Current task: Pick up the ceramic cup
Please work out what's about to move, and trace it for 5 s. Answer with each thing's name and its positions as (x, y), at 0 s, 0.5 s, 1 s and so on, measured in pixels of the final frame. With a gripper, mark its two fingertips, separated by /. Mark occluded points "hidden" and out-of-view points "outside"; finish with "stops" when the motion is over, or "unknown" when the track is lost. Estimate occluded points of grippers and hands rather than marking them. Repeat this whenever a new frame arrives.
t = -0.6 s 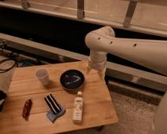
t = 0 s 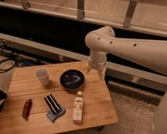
robot's right gripper: (88, 74)/(103, 80) (88, 74)/(103, 80) (88, 74)/(103, 80) (85, 73)/(100, 79) (82, 73)/(98, 78) (79, 73)/(95, 77) (76, 72)/(92, 75) (73, 71)/(89, 74) (70, 71)/(86, 73) (69, 71)/(85, 73) (66, 72)/(82, 72)

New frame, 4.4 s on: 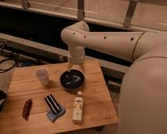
robot's right gripper: (69, 71)/(85, 73) (67, 72)/(83, 72) (63, 72)/(79, 72) (60, 72)/(76, 71) (56, 73)/(72, 71) (53, 74)/(69, 71) (49, 74)/(64, 72) (46, 75)/(61, 72) (44, 76)/(60, 73) (44, 77)/(59, 73) (45, 78)/(59, 74)

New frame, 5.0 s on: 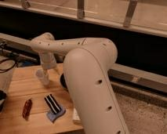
robot's right gripper: (45, 78)/(59, 74) (47, 80)/(58, 77) (51, 79)/(54, 78) (49, 74)/(52, 73) (49, 71)/(52, 71) (48, 72)/(51, 71) (47, 73)/(50, 72) (47, 73)/(50, 72) (46, 73)/(49, 72) (45, 73)/(48, 72) (45, 72)/(48, 71)

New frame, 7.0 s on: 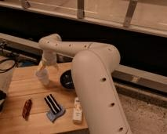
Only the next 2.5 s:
white cup: (43, 77) (43, 77) (44, 77) (45, 77) (44, 71) (43, 67)
robot's right gripper: (39, 73)/(56, 70) (44, 74)/(60, 73) (46, 76)/(55, 75) (50, 76)/(51, 76) (50, 70)/(51, 70) (49, 67)/(50, 67)

